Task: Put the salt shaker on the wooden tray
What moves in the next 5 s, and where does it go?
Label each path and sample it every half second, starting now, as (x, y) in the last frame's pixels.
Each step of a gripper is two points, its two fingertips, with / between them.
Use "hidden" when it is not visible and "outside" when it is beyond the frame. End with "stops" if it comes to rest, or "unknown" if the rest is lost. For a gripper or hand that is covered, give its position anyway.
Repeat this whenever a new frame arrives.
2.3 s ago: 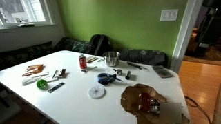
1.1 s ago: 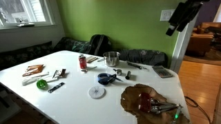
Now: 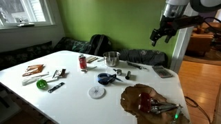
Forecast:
gripper: (165, 43)/(154, 46) (160, 47)/(145, 49) (161, 49)/(146, 51) (154, 52)/(141, 51) (151, 61)/(140, 57) (148, 63)/(136, 60) (140, 66)/(129, 63) (141, 72)/(129, 72) (138, 73)/(126, 73) (136, 73)/(125, 73) (132, 75)/(125, 75)

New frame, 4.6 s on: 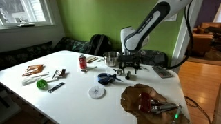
metal cylindrical salt shaker: (128, 75) (128, 75) (128, 75) (128, 75) (128, 75) (131, 75) (136, 69) (142, 64) (151, 71) hidden hidden
gripper: (136, 73)/(125, 73) (131, 75)/(126, 74) (130, 72)/(130, 72) (134, 73)/(128, 72) (137, 75)/(126, 74) (134, 78)/(128, 77) (135, 75)/(131, 75) (144, 66)/(139, 66) (153, 74)/(146, 75) (159, 76)/(152, 77) (158, 92)/(151, 92)

